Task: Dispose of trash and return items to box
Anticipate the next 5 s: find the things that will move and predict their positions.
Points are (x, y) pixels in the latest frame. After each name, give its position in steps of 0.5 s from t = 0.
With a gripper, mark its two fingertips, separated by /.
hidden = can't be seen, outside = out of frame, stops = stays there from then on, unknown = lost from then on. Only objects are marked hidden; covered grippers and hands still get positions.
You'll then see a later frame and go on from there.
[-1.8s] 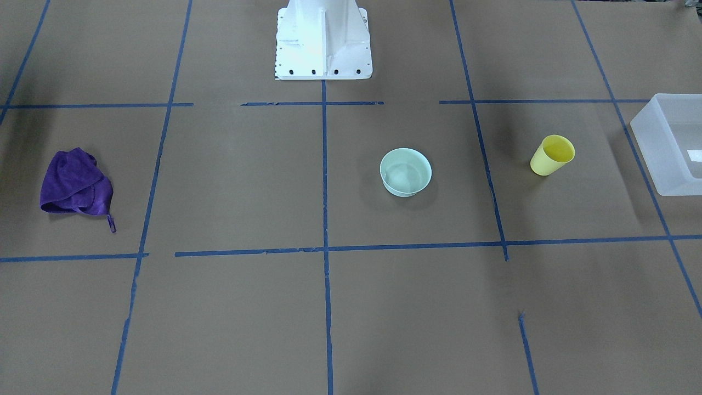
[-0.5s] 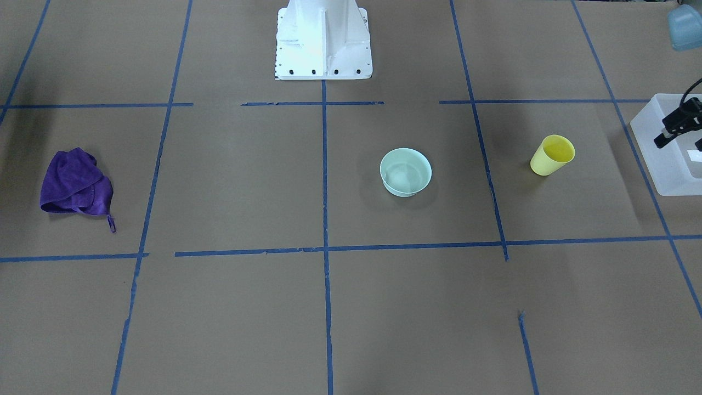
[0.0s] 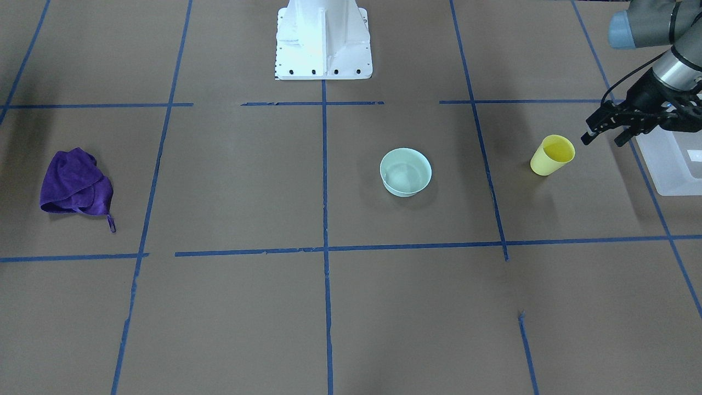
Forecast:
yellow cup: (552, 155) (552, 155) (552, 155) (550, 152) (546, 148) (553, 144) (577, 143) (638, 152) (694, 161) hidden hidden
left gripper: outside outside outside outside outside outside outside outside (68, 174)/(29, 178) (80, 173)/(50, 175) (72, 171)/(68, 172)
right gripper: (584, 143)/(618, 144) (572, 145)/(605, 146) (561, 148)/(592, 149) (556, 148)/(580, 149) (557, 146)/(568, 147) (566, 144)/(569, 146) (591, 143)/(594, 145) outside outside outside outside

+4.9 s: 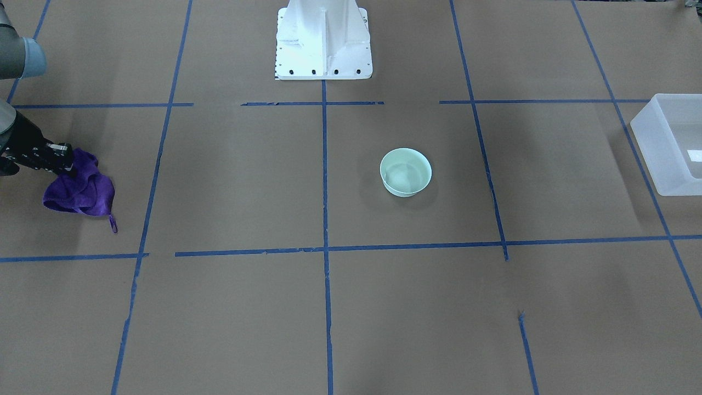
yellow cup: hidden hidden hidden (700, 143) (693, 140) (685, 143) (680, 146) stops
purple cloth: (81, 187) (66, 177) (56, 171) hidden hidden hidden hidden hidden hidden hidden hidden
left gripper: (75, 173)/(70, 174) (60, 158)/(55, 160) (50, 148)/(46, 150) outside outside outside outside outside outside outside outside
right gripper: outside outside outside outside outside outside (683, 138)/(689, 141) (678, 135)/(694, 137) (674, 131)/(698, 134) (647, 128)/(682, 131) (560, 129)/(602, 131)

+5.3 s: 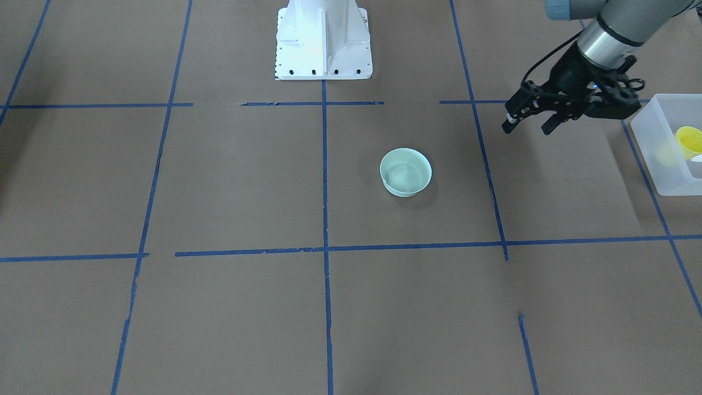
pale green bowl: (406, 172) (406, 172) (406, 172) (406, 172) (418, 171) (445, 169) (472, 166) (551, 166) (651, 167) hidden hidden
right gripper: (506, 131)/(545, 133) (453, 148)/(490, 145) (418, 161)/(450, 155) (417, 167)/(437, 163) (429, 168)/(442, 167) (460, 165)/(468, 165) (490, 161)/(495, 163) outside outside outside outside

